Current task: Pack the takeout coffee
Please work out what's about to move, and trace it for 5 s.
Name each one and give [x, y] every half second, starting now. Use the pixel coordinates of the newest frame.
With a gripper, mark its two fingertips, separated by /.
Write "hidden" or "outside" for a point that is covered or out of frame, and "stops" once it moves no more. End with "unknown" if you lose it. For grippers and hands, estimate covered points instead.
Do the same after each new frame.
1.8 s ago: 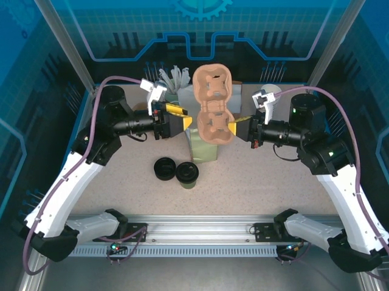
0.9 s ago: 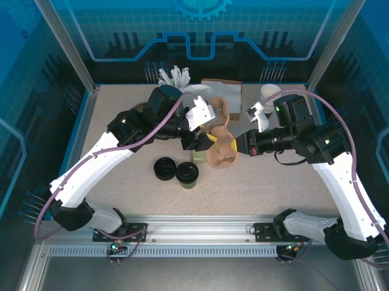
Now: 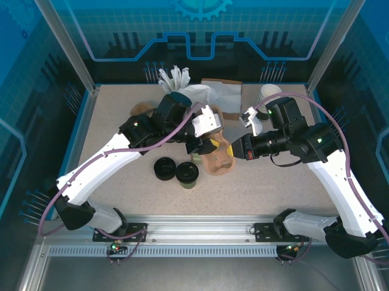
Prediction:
brown pulp cup carrier: [216, 140] [216, 141] [213, 141] [201, 133] [190, 126] [189, 125] [190, 125] [191, 125] [200, 129] [211, 133] [217, 138]
green paper bag: [200, 123] [200, 123] [200, 123] [200, 123] [200, 123] [203, 123] [207, 122] [211, 122] [221, 133] [227, 143] [228, 147]
robot's left gripper: [215, 132]/[218, 145] [216, 136]/[218, 145] [212, 134]/[215, 143] [186, 117]/[191, 125] [181, 118]/[186, 125] [180, 119]/[185, 125] [181, 120]/[186, 127] [185, 120]/[189, 127] [195, 120]/[199, 127] [212, 127]/[214, 133] [217, 131]/[219, 137]
robot's right gripper: [229, 152]/[229, 152] [229, 152]/[229, 152] [229, 149]/[236, 148] [227, 117]/[235, 116] [217, 105]/[226, 105] [217, 107]/[226, 107] [216, 111]/[219, 111] [222, 113]/[222, 113] [239, 124]/[239, 124] [246, 138]/[246, 138] [246, 142]/[246, 142]

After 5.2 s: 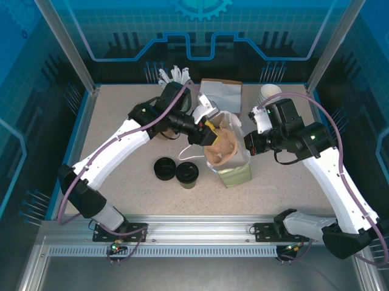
brown pulp cup carrier: [219, 140] [220, 142] [221, 145] [221, 148] [222, 152] [223, 154] [227, 156] [231, 158] [235, 159] [239, 160] [239, 162]
green paper bag: [227, 148] [226, 150] [225, 151] [224, 153] [224, 155] [224, 156] [228, 157] [232, 158] [235, 159] [239, 160] [241, 159]
robot's left gripper: [217, 134]/[220, 139] [218, 135]/[220, 141] [220, 142]/[222, 147] [220, 145]/[222, 151] [221, 150]/[223, 156] [220, 151]/[222, 158] [227, 152]/[229, 159] [234, 152]/[236, 159] [239, 154]/[240, 161] [239, 151]/[242, 165] [239, 145]/[243, 163]
robot's right gripper: [246, 142]/[246, 142] [243, 146]/[243, 146] [241, 148]/[241, 148] [240, 148]/[240, 148] [240, 148]/[240, 148] [240, 149]/[240, 149] [243, 149]/[243, 149] [251, 151]/[251, 151] [257, 152]/[257, 152] stops

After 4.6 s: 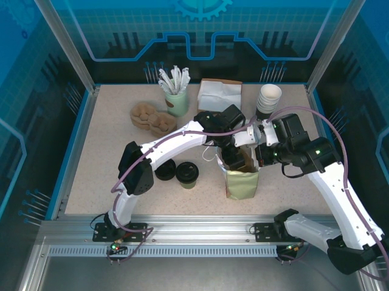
brown pulp cup carrier: [239, 161] [239, 162] [238, 164] [237, 165] [237, 165] [237, 165] [240, 160] [244, 155] [247, 155] [246, 162] [244, 167]
green paper bag: [239, 160] [241, 159] [243, 157] [244, 156] [244, 156] [244, 156] [246, 154] [247, 153] [247, 154] [243, 158] [242, 162]
robot's left gripper: [238, 150]/[242, 165] [239, 143]/[243, 161] [236, 125]/[242, 146] [222, 126]/[231, 149] [209, 128]/[219, 151] [209, 128]/[220, 150] [207, 127]/[219, 150] [207, 126]/[219, 148] [220, 125]/[231, 138] [241, 140]/[251, 145] [240, 156]/[248, 160]
robot's right gripper: [258, 153]/[258, 153] [258, 152]/[258, 152] [254, 148]/[265, 148] [258, 132]/[274, 131] [250, 130]/[265, 128] [248, 130]/[258, 129] [256, 125]/[256, 125] [265, 123]/[265, 123] [270, 125]/[270, 125] [272, 132]/[272, 132] [271, 138]/[271, 139]

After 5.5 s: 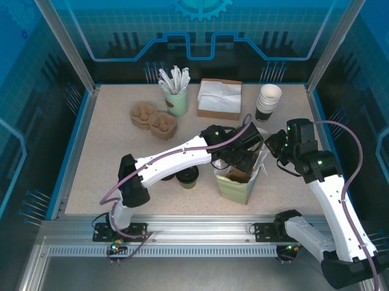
robot's left gripper: [241, 161]/[249, 165] [240, 170]/[248, 173] [239, 171]/[247, 175] [236, 178]/[244, 181] [235, 182]/[243, 185] [235, 183]/[243, 186] [233, 181]/[241, 184] [232, 176]/[239, 179] [232, 179]/[240, 181] [233, 172]/[241, 174] [239, 160]/[248, 163]

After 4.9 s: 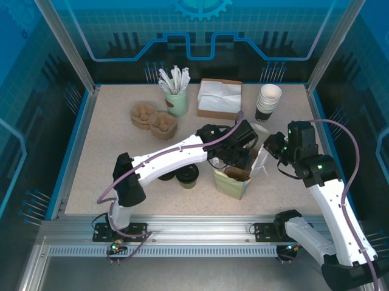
brown pulp cup carrier: [240, 169] [243, 162] [242, 159] [241, 158] [243, 156] stops
green paper bag: [241, 161] [243, 160] [241, 161] [241, 158] [245, 152] [250, 146] stops
robot's left gripper: [239, 161]/[248, 164] [235, 143]/[244, 146] [202, 125]/[212, 128] [195, 123]/[205, 125] [192, 123]/[203, 125] [187, 130]/[199, 133] [182, 141]/[194, 144] [177, 156]/[191, 160] [176, 169]/[196, 176] stops
robot's right gripper: [267, 141]/[267, 141] [266, 137]/[267, 137] [260, 135]/[260, 135] [250, 128]/[250, 128] [250, 116]/[250, 116] [258, 119]/[259, 119] [264, 125]/[272, 129] [265, 130]/[277, 134] stops

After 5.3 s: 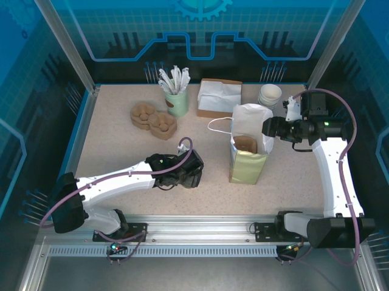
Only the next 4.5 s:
robot's left gripper: [176, 170]/[195, 176] [177, 169]/[195, 175] [178, 167]/[197, 174] [177, 165]/[197, 171] [180, 163]/[197, 169] [181, 164]/[197, 170] [181, 166]/[198, 171] [182, 166]/[198, 172] [183, 166]/[197, 171] [183, 161]/[198, 166]
robot's right gripper: [264, 129]/[278, 132] [264, 129]/[278, 132] [264, 129]/[277, 133] [263, 129]/[276, 132] [262, 129]/[275, 133] [262, 129]/[275, 133] [262, 129]/[275, 133] [262, 128]/[274, 131] [264, 115]/[277, 117] [260, 106]/[273, 103]

